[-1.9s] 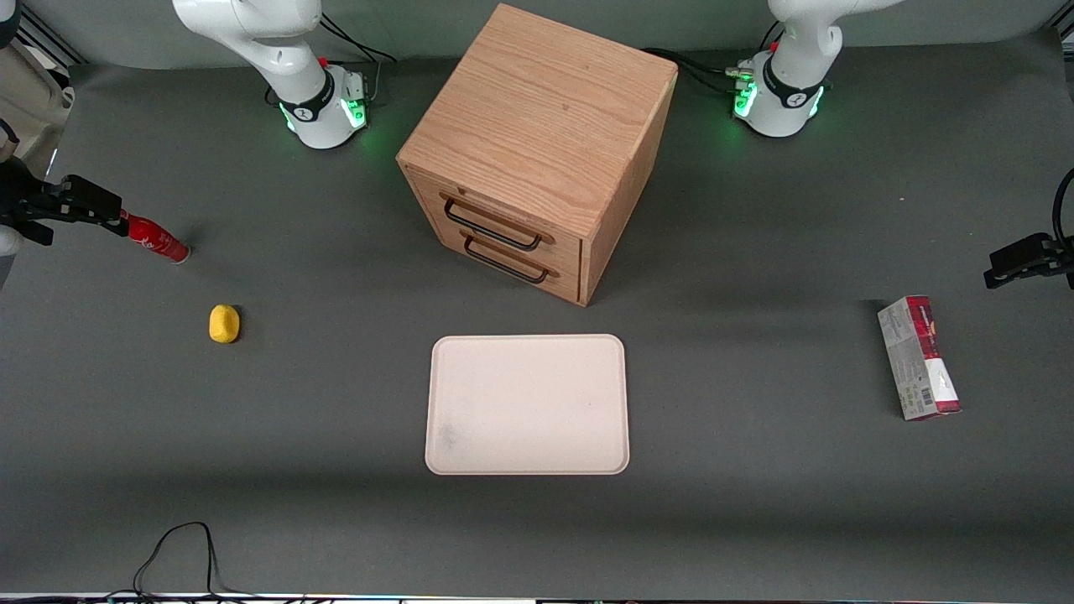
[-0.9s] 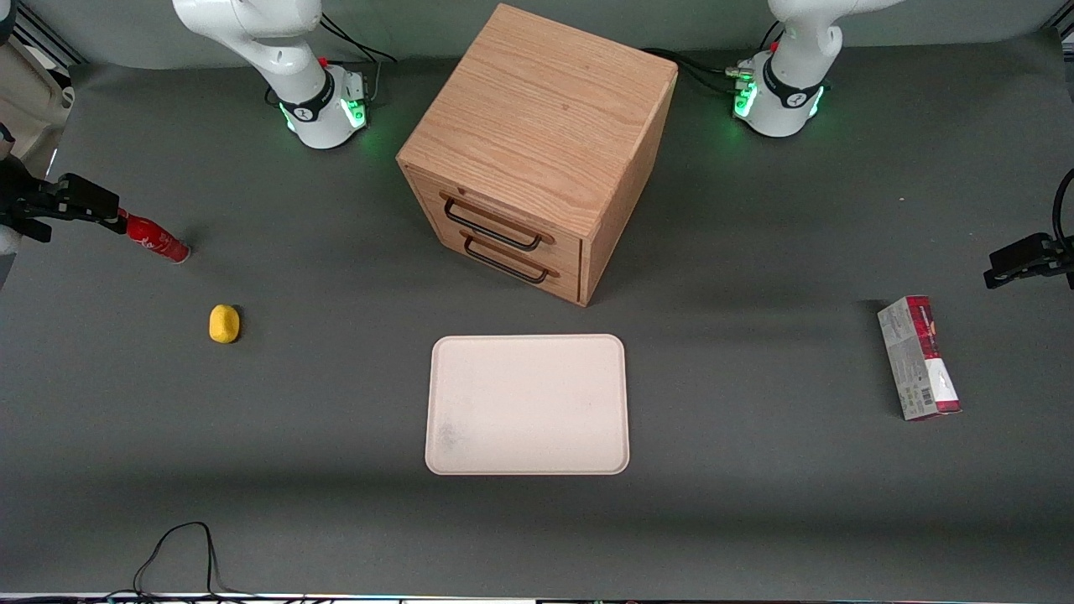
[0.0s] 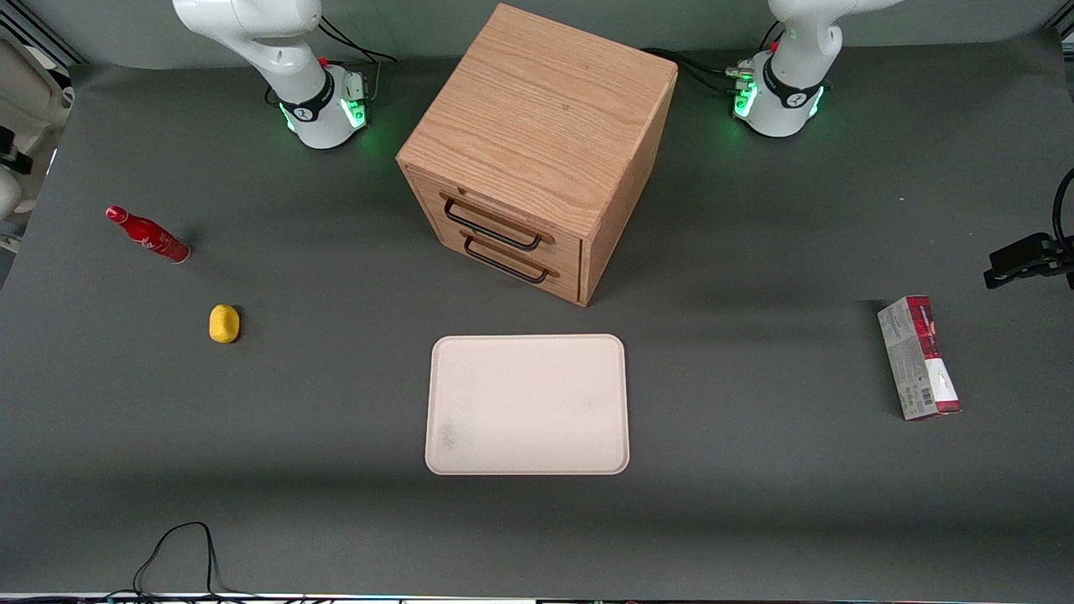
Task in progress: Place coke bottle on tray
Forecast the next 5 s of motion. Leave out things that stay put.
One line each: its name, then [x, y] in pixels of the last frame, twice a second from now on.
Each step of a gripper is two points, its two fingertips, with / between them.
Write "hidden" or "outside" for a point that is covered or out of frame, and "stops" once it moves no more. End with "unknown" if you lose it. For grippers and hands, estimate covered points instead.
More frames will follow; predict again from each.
gripper: outside/[27, 167] outside outside outside/[13, 115] [18, 174]/[70, 165] [55, 209]/[105, 202] [86, 213]/[132, 208] [95, 217]/[139, 212] [100, 222]/[141, 217] [118, 223]/[133, 221] [108, 220]/[123, 218]

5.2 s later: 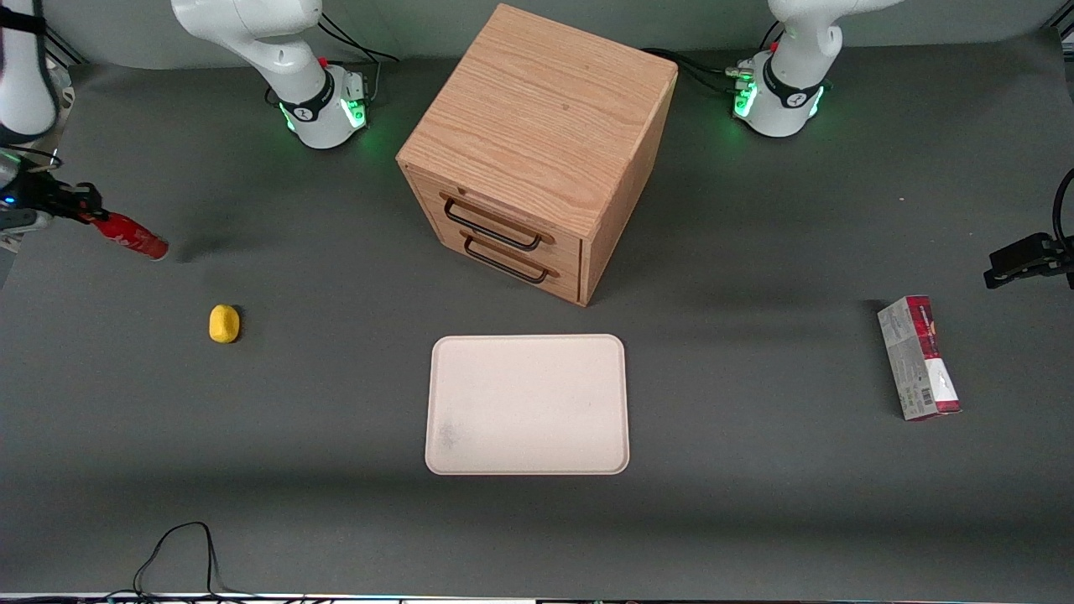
red coke bottle: [127, 233] [31, 208] [4, 193] [61, 256] [217, 326] [354, 339] [395, 343] [433, 390] [443, 414] [446, 428] [446, 428]
gripper: [85, 219]/[101, 217] outside outside outside/[25, 229] [174, 313]/[198, 303] [328, 321]/[349, 312] [369, 318]/[391, 308] [405, 379]/[424, 370] [413, 416]/[431, 409] [427, 420]/[444, 413] [418, 425]/[452, 410]

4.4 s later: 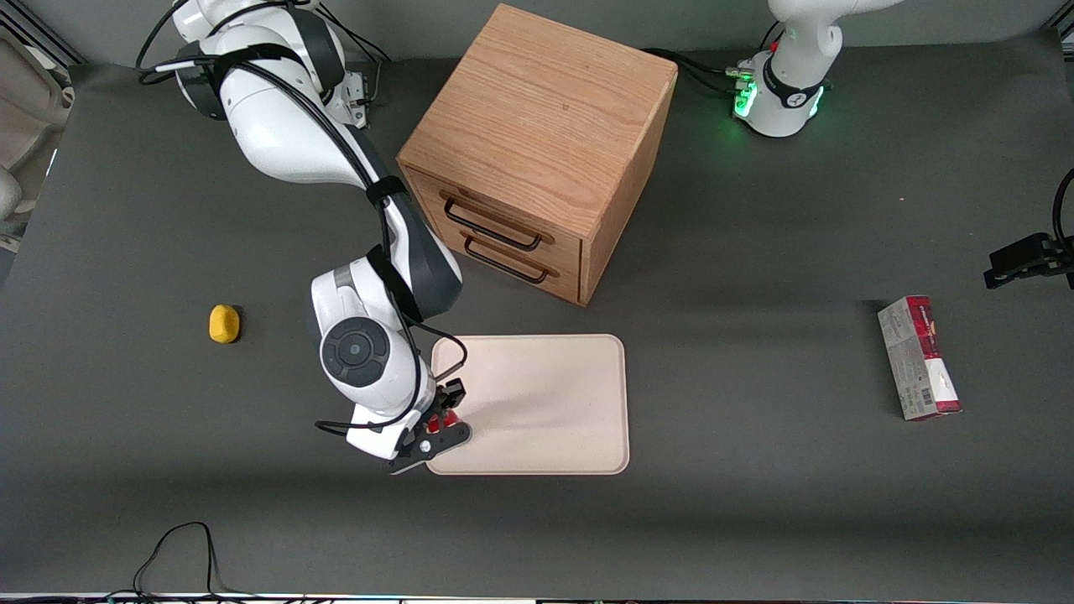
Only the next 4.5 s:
gripper: [426, 420]/[442, 413] [422, 423]/[449, 411] [402, 422]/[454, 400] [351, 369]/[411, 344] [251, 283]/[322, 260] [112, 243]/[186, 233] [46, 226]/[115, 220] [43, 219]/[114, 215] stops

